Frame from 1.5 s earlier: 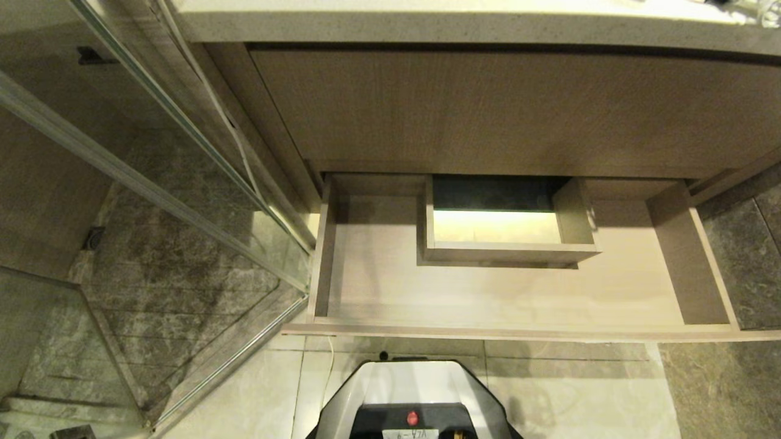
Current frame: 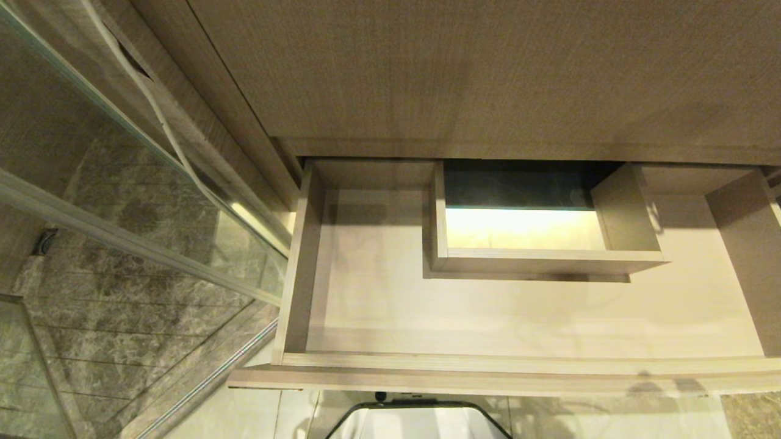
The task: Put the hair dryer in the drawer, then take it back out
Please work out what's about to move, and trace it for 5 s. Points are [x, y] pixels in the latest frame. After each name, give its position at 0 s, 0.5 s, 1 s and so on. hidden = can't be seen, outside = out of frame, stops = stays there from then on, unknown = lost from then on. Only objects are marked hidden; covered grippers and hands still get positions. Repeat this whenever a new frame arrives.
light wooden drawer: [527, 285] [527, 297] [527, 299] [527, 300] [527, 301] [527, 301] [527, 273] [526, 231] [524, 198] [522, 185] [522, 183]

